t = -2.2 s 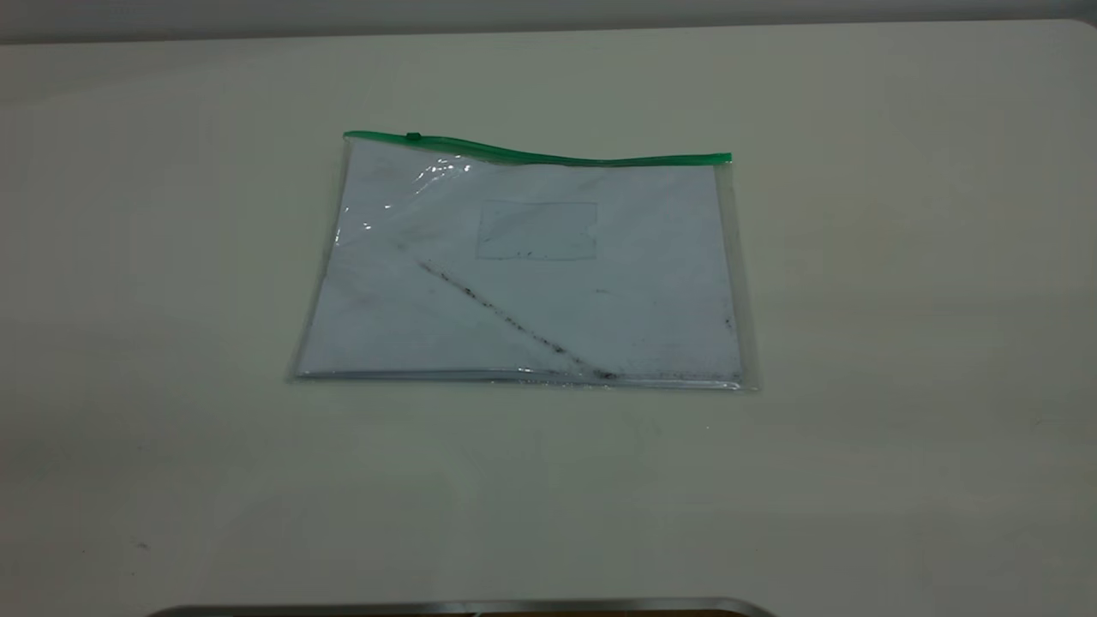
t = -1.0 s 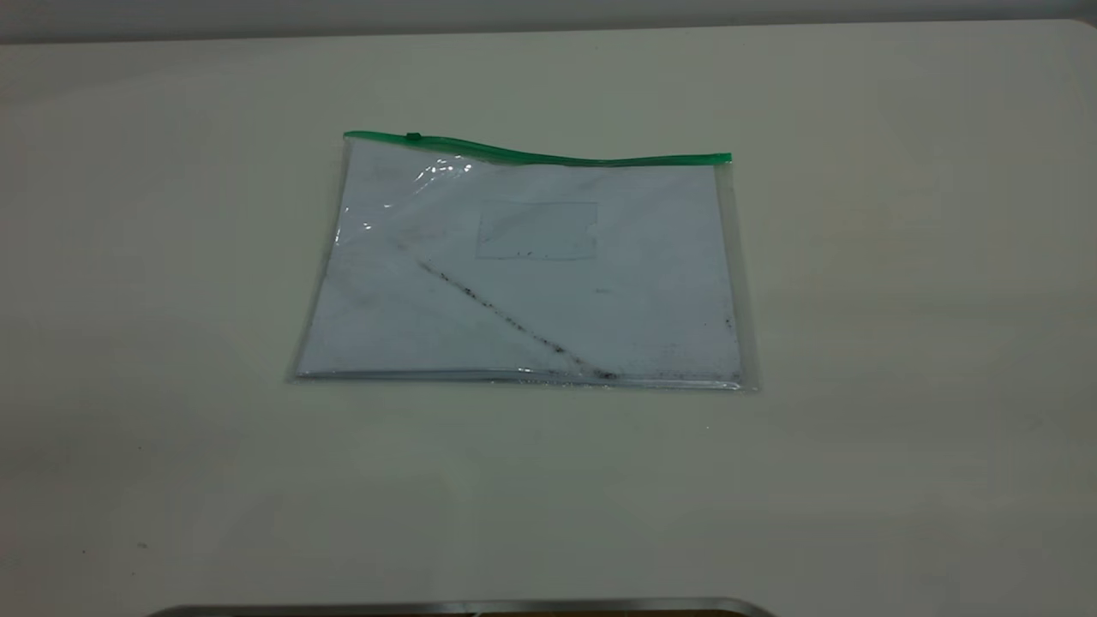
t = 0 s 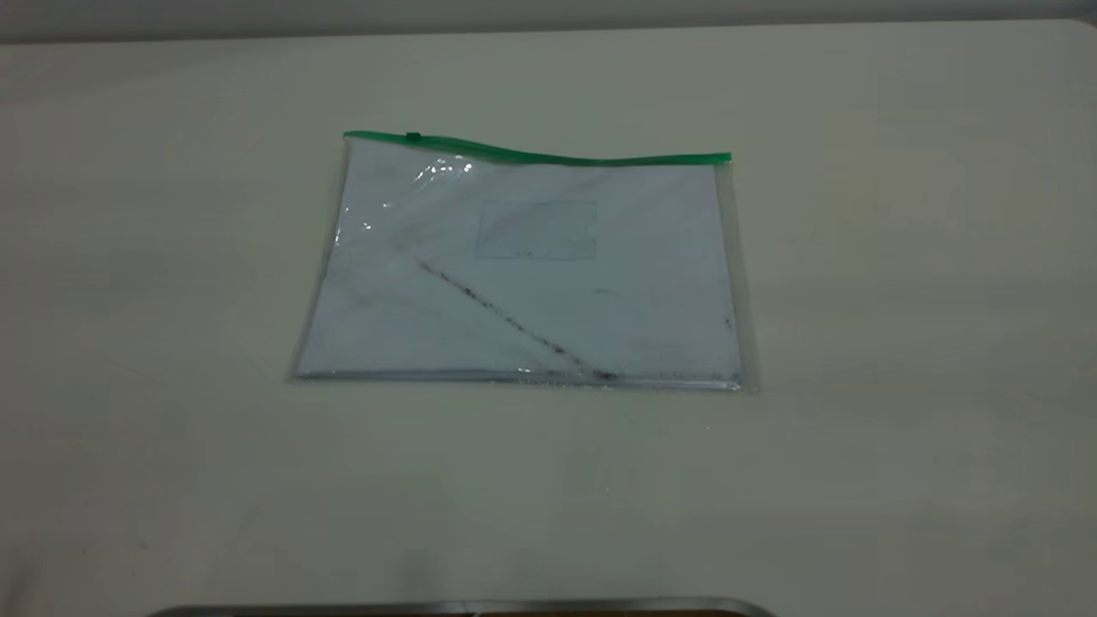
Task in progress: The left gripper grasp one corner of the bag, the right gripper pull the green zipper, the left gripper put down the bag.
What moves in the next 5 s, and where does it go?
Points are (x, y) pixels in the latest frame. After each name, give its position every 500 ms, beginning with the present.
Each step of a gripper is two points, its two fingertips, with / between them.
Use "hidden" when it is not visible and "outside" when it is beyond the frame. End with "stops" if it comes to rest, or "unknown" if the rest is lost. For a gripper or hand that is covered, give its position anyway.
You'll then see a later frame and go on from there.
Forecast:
clear document bag with green zipper: (528, 267) (528, 267) (528, 267) (528, 267) (528, 267) (528, 267) (528, 267) (534, 275) (546, 297) (576, 346) (607, 374)
robot's left gripper: outside outside outside (215, 110)/(267, 96) (283, 156)/(328, 149) (338, 185)/(379, 178) (357, 185)/(394, 178) (385, 182)/(388, 182) (413, 126)/(413, 128) (472, 183)/(471, 187) (513, 190)/(512, 194)
robot's right gripper: outside outside outside outside outside outside outside outside outside outside (692, 97)/(723, 80)

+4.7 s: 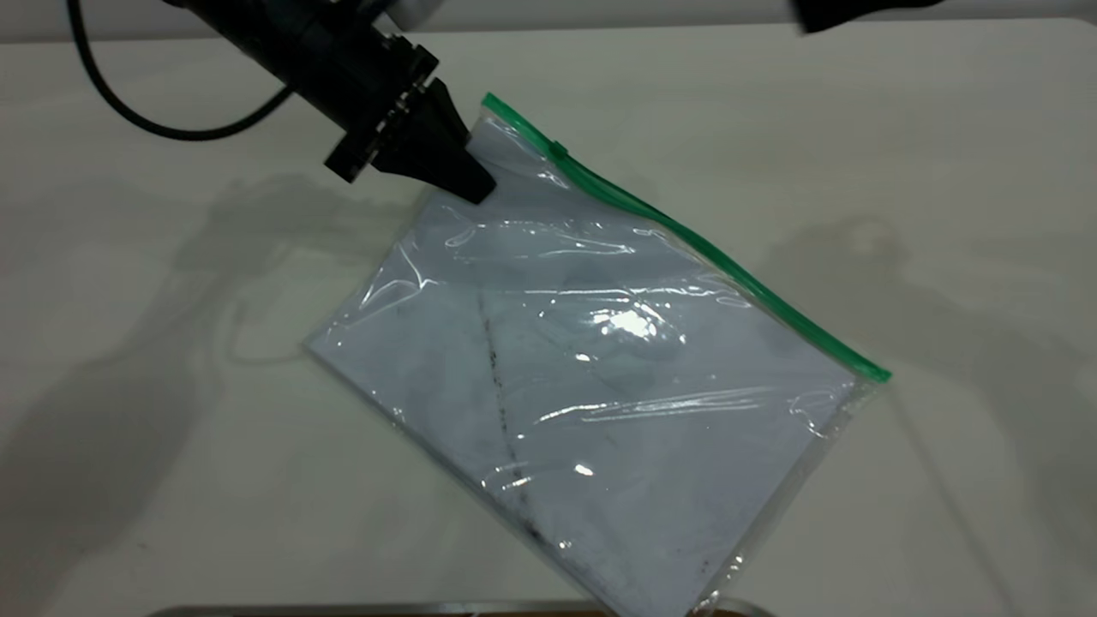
clear document bag with green zipper: (590, 368) (616, 377) (638, 379) (651, 376) (655, 371) (656, 373) (647, 370) (631, 357) (611, 324) (602, 295) (598, 291)
robot's left gripper: (488, 187)/(487, 191) (531, 194)/(529, 198) (576, 207)/(574, 212) (600, 167)/(598, 171) (601, 167)/(599, 172) (601, 170)/(599, 175) (600, 167)/(599, 172) (587, 148)/(586, 153) (565, 127)/(563, 131) (547, 99)/(546, 103) (536, 114)/(535, 118)
robot's right gripper: (799, 17)/(844, 0) (666, 123)/(694, 108) (649, 154)/(675, 142) (647, 174)/(672, 164) (646, 160)/(663, 155) (651, 156)/(657, 154) (669, 178)/(673, 176) (674, 178)/(678, 177) (680, 182)/(685, 181) (703, 202)/(708, 199) (690, 181)/(724, 159)

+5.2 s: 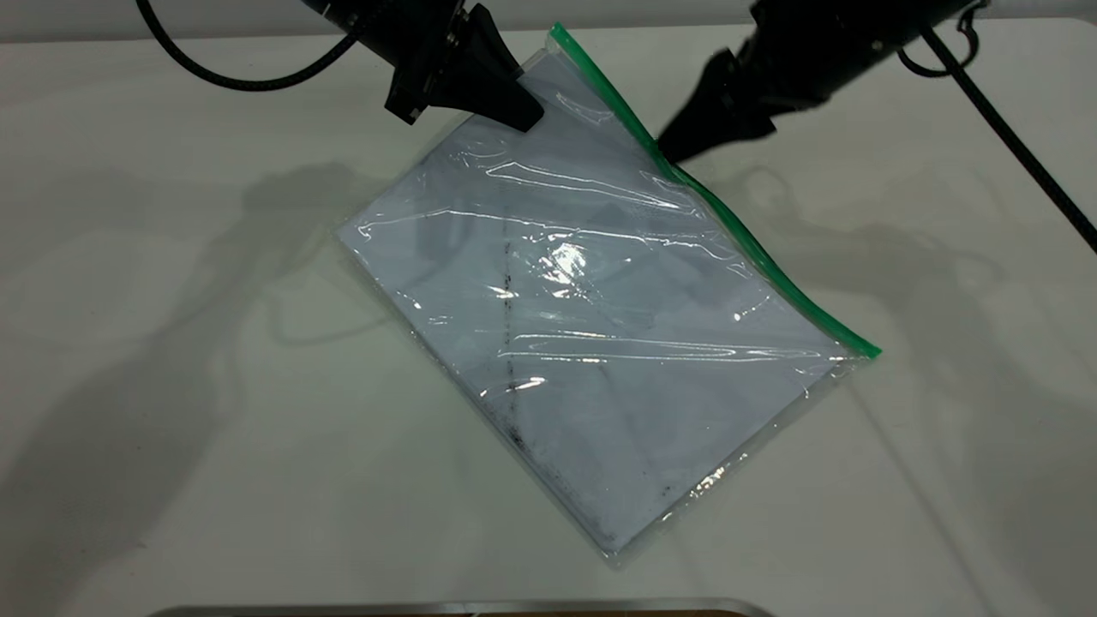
clear document bag with green zipper: (596, 293) (610, 306) (610, 310) (606, 314) (601, 311) (589, 302) (569, 276) (563, 262) (574, 270) (584, 277) (567, 262)
robot's left gripper: (538, 115)/(537, 119) (559, 123)/(558, 127) (559, 122)/(557, 127) (556, 126)/(555, 130) (557, 122)/(556, 126) (551, 107)/(551, 111) (529, 75)/(529, 79) (522, 61)/(521, 65) (518, 59)/(518, 63) (519, 61)/(518, 65) (509, 66)/(508, 70)
robot's right gripper: (667, 149)/(700, 130) (649, 145)/(677, 130) (652, 147)/(670, 138) (651, 172)/(663, 166) (666, 173)/(669, 171) (674, 181)/(678, 179) (689, 197)/(693, 194) (729, 239)/(733, 236) (787, 308)/(790, 305) (856, 359)/(860, 358) (839, 347)/(850, 342)

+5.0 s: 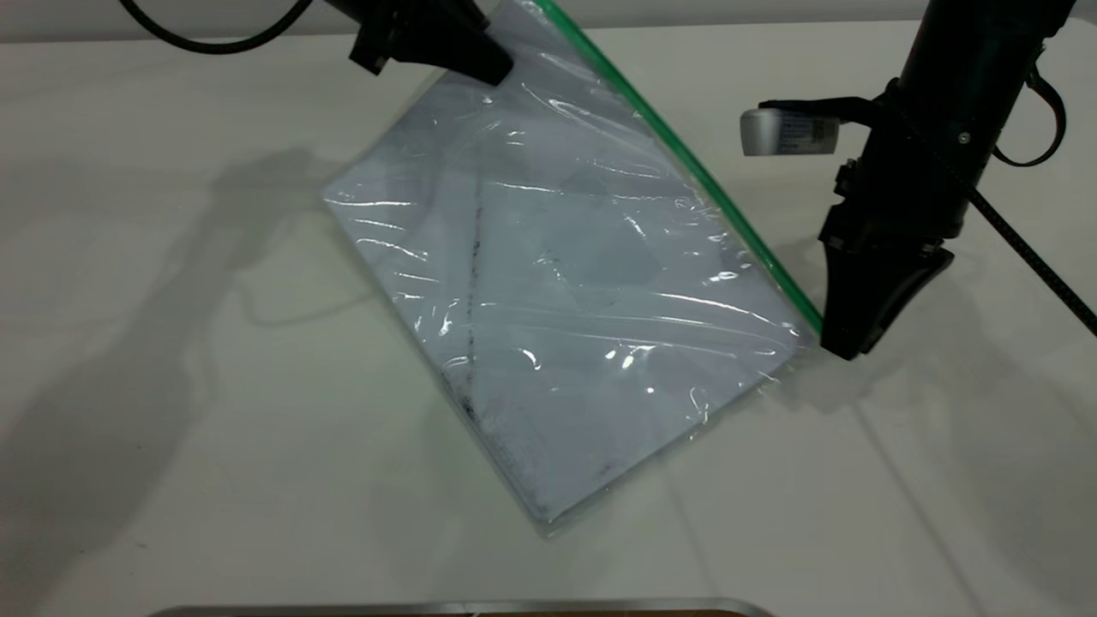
clear document bag with green zipper: (567, 262) (566, 288) (571, 324) stops
robot's left gripper: (509, 66)/(508, 70) (514, 93)/(513, 101) (499, 44)/(514, 83) outside outside outside outside outside outside outside outside
robot's right gripper: (839, 347)/(850, 342) (802, 319)/(839, 302) (801, 256)/(839, 234) outside outside outside outside outside outside outside outside

